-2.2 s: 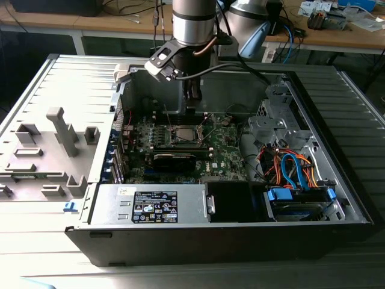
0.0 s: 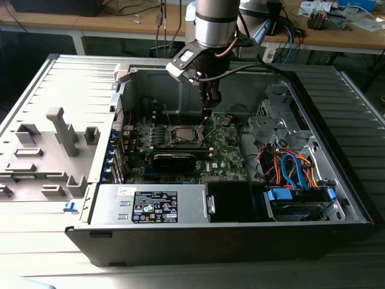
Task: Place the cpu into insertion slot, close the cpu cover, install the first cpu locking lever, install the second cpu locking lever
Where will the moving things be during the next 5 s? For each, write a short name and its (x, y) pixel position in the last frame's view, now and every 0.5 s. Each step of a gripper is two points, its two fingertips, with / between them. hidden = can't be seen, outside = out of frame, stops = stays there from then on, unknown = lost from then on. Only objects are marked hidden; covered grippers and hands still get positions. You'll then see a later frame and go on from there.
gripper: (206, 115)/(206, 115) (209, 115)/(209, 115) (214, 115)/(214, 115) (219, 116)/(219, 116) (222, 117)/(222, 116) (225, 118)/(225, 118) (225, 120)/(225, 120) (225, 122)/(225, 122) (224, 121)/(224, 121) (223, 121)/(223, 121) (219, 121)/(219, 121)

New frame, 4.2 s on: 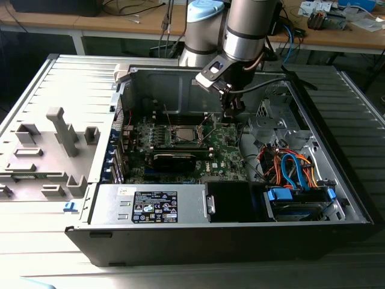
metal CPU socket cover: (207, 127) (206, 127) (203, 126) (200, 125) (193, 128) (186, 134) stops
gripper: (224, 122)/(224, 121) (222, 121)/(222, 121) (216, 121)/(216, 121) (210, 121)/(210, 121) (206, 121)/(206, 121) (200, 123)/(200, 122) (194, 124)/(194, 124) (188, 127)/(188, 127) (184, 129)/(184, 129) (182, 132)/(182, 132) (181, 133)/(181, 133)

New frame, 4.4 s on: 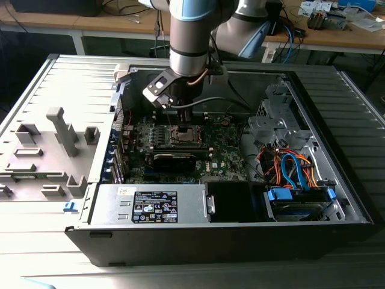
gripper: (182, 131)/(182, 131) (181, 133)/(181, 133) (181, 134)/(181, 134) (180, 135)/(180, 134) (181, 134)/(181, 134) (183, 132)/(183, 132) (186, 131)/(186, 131) (187, 129)/(187, 129) (188, 127)/(188, 127) stops

